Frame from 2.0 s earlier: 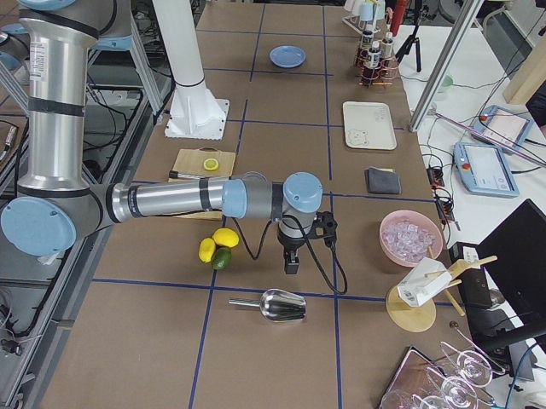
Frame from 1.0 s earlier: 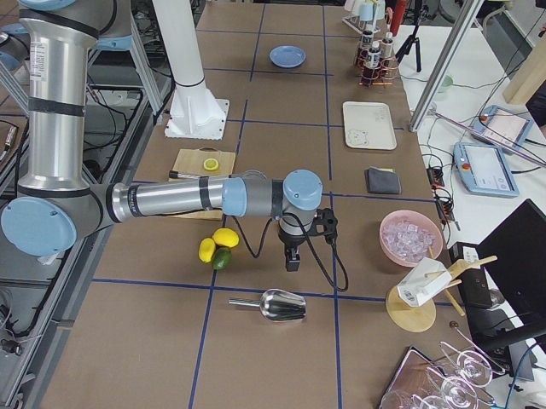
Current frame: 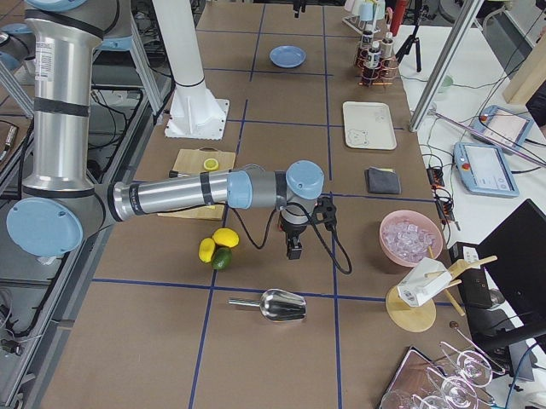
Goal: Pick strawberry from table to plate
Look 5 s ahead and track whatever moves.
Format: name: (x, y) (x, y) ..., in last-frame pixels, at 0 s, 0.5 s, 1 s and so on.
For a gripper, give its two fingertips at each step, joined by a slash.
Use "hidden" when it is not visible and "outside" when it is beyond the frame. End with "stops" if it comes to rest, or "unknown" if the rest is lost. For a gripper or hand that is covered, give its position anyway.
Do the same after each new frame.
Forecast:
blue plate: (288, 56) (288, 56) (288, 56) (288, 56) (290, 58) (291, 68) (290, 95) (288, 115) (287, 118) stops
left gripper: (294, 259)/(293, 253) (298, 254)/(296, 248) (297, 255)/(295, 249) (296, 255)/(295, 249) (296, 256)/(294, 250) (295, 255)/(293, 249) (295, 255)/(293, 249) (295, 253)/(293, 247) (293, 249)/(292, 243) (291, 246)/(290, 240) (287, 240)/(287, 233)
right gripper: (296, 18)/(296, 15) (293, 36)/(293, 32) (293, 42)/(293, 39) (293, 49)/(293, 45) (294, 50)/(294, 47) (294, 58)/(294, 55) (290, 84)/(290, 81) (286, 103)/(286, 101) stops

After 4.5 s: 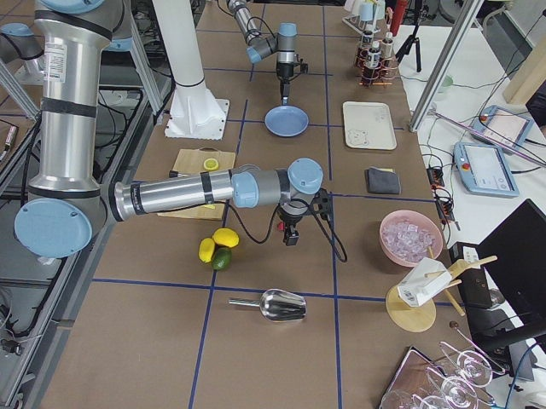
red strawberry: (282, 227) (282, 227) (282, 227) hidden hidden (282, 213) hidden hidden (281, 118) stops
left gripper: (291, 245)/(290, 239) (287, 239)/(287, 233) (283, 233)/(283, 226) (282, 233)/(282, 227) (282, 227)/(282, 221) (283, 199)/(283, 195) (283, 143)/(283, 139) (282, 127)/(282, 122) stops
right gripper: (285, 105)/(285, 101) (285, 102)/(285, 98) (285, 99)/(285, 95) (285, 99)/(285, 95) (286, 99)/(286, 95) (286, 96)/(286, 92) (287, 87)/(287, 82) (289, 83)/(289, 78) stops

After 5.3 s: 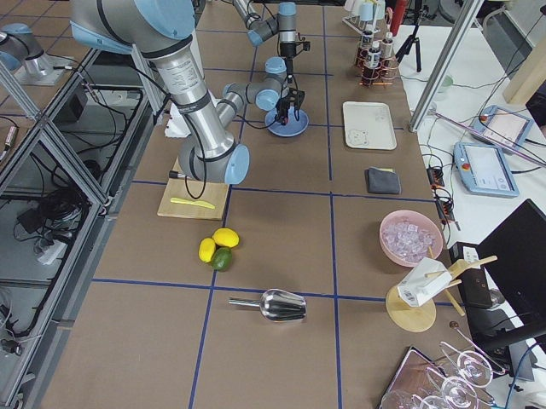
left gripper: (283, 124)/(283, 119) (287, 130)/(287, 125) (291, 135)/(291, 130) (295, 143)/(295, 138) (299, 189)/(299, 184) (303, 235)/(303, 229) (306, 275)/(306, 269) (302, 277)/(301, 271) (301, 276)/(300, 270) (302, 274)/(301, 268) (303, 272)/(302, 266)
right gripper: (289, 82)/(289, 78) (291, 75)/(291, 71) (293, 69)/(293, 65) (295, 63)/(295, 60) outside outside outside outside outside outside outside

